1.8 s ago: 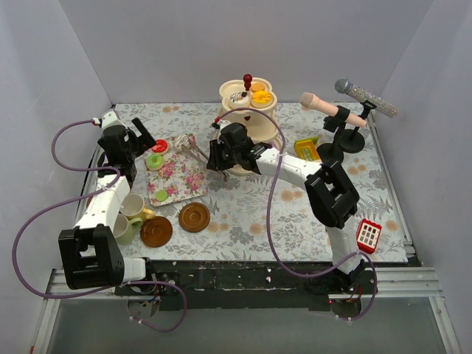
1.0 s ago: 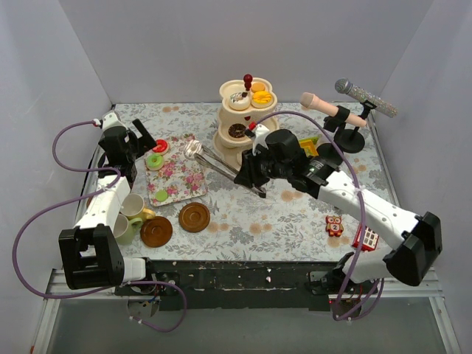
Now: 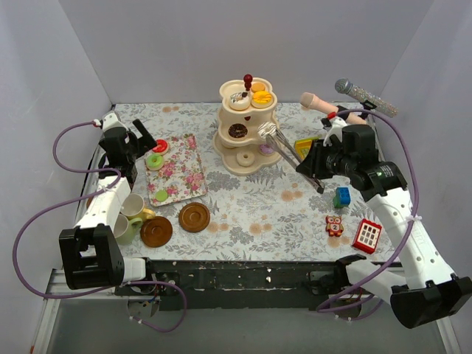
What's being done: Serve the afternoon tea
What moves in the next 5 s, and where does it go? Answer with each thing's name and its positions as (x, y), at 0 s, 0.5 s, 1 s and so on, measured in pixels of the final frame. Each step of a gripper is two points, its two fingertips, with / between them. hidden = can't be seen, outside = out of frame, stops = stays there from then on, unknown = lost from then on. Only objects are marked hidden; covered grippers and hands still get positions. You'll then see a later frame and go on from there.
metal tongs: (291, 157) (289, 152) (288, 147) (290, 145) (292, 145) (293, 144) (282, 154) (249, 174) (215, 177) (195, 175) (187, 173)
robot's right gripper: (298, 168)/(303, 167) (296, 160)/(301, 160) (295, 154)/(299, 154) (293, 152)/(301, 152) (293, 151)/(302, 150) (296, 148)/(305, 147) (291, 159)/(299, 157) (259, 186)/(267, 181) (218, 185)/(224, 181) (199, 183)/(206, 180) (194, 181)/(201, 178)

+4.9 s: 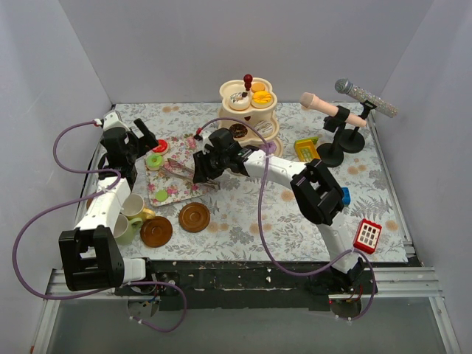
metal tongs: (188, 174) (184, 171) (182, 172) (182, 172) (186, 173) (200, 178) (235, 171) (270, 167) (287, 162) (296, 153) (296, 147)
green donut: (154, 161) (154, 161) (153, 160) (153, 159) (156, 159) (167, 161) (199, 144) (239, 134) (258, 128) (268, 119) (268, 117)
robot's right gripper: (194, 181)/(200, 178) (191, 178)/(197, 174) (190, 181)/(196, 177) (189, 179)/(193, 176) (194, 180)/(198, 177) (208, 184)/(212, 182) (245, 180)/(249, 177) (278, 178)/(284, 176) (293, 172)/(298, 171) (300, 162)/(305, 161) (299, 155)/(304, 155)

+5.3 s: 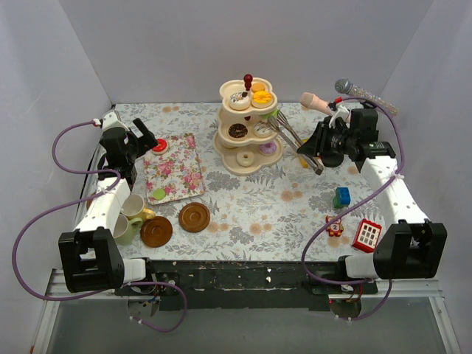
metal tongs: (295, 143) (294, 135) (292, 133) (291, 132) (291, 132) (291, 131) (292, 129) (299, 127) (303, 137) (284, 156) (253, 170)
robot's right gripper: (299, 149)/(303, 150) (297, 140)/(301, 141) (296, 136)/(300, 137) (295, 136)/(299, 137) (295, 137)/(298, 137) (294, 137)/(300, 138) (295, 136)/(302, 136) (301, 132)/(309, 132) (306, 143)/(313, 143) (292, 165)/(299, 164) (252, 182)/(258, 179)

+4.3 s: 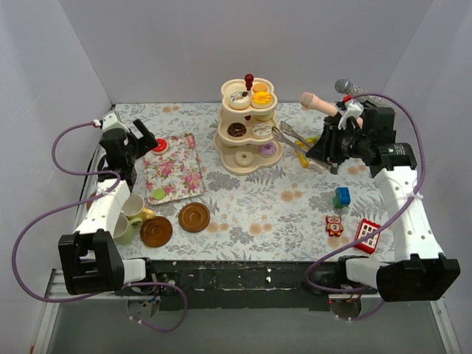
metal tongs: (304, 146) (257, 171) (261, 161) (279, 154) (281, 157) (282, 158) (282, 158) (284, 160) (284, 162) stops
white donut with chocolate stripes: (262, 131) (262, 131) (262, 131) (262, 131) (262, 131) (261, 131) (261, 132) (263, 135) (266, 135) (269, 135) (271, 134)
robot's left gripper: (130, 147)/(152, 134) (131, 146)/(153, 134) (175, 146)/(196, 141) (201, 139)/(215, 130) (212, 123)/(223, 113) (219, 118)/(228, 110) (223, 116)/(225, 113) (218, 121)/(220, 119) (221, 132)/(224, 129) (218, 136)/(221, 132) (212, 137)/(224, 126)
robot's right gripper: (306, 153)/(313, 153) (261, 179)/(268, 176) (261, 169)/(268, 167) (283, 162)/(290, 160) (284, 163)/(291, 161) (284, 166)/(291, 164) (285, 166)/(292, 164) (286, 167)/(293, 165) (288, 170)/(295, 168) stops

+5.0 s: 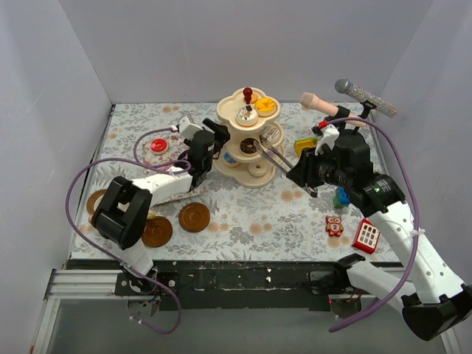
metal tongs: (285, 165) (264, 175) (239, 182) (212, 178) (196, 172) (185, 164) (188, 166) (188, 166) (184, 162) (182, 163) (179, 162)
robot's left gripper: (212, 137)/(224, 126) (181, 127)/(195, 114) (141, 135)/(163, 122) (137, 139)/(161, 127) stops
robot's right gripper: (287, 174)/(294, 172) (282, 178)/(287, 176) (245, 191)/(250, 188) (207, 179)/(212, 177) (194, 178)/(201, 175) (191, 171)/(198, 168) (193, 173)/(200, 170) (192, 172)/(199, 170) (186, 171)/(193, 168) (183, 170)/(190, 168) (183, 171)/(188, 169)

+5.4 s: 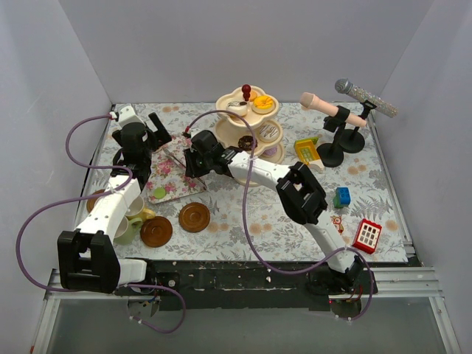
metal tongs: (183, 165) (187, 164) (187, 166) (186, 169) (185, 172) (185, 176) (185, 181) (181, 187) (176, 180) stops
robot's left gripper: (139, 139)/(164, 128) (140, 139)/(164, 128) (140, 147)/(161, 132) (148, 160)/(167, 145) (155, 163)/(173, 149) (158, 163)/(170, 152) (164, 161)/(167, 158) (166, 162)/(169, 159) stops
robot's right gripper: (187, 174)/(191, 172) (192, 169)/(195, 168) (191, 172)/(194, 170) (191, 173)/(194, 172) (186, 178)/(189, 176) (186, 179)/(188, 176) (189, 183)/(192, 180) (185, 187)/(191, 180) (180, 199)/(192, 182) (182, 205)/(192, 190) (187, 194)/(192, 188)

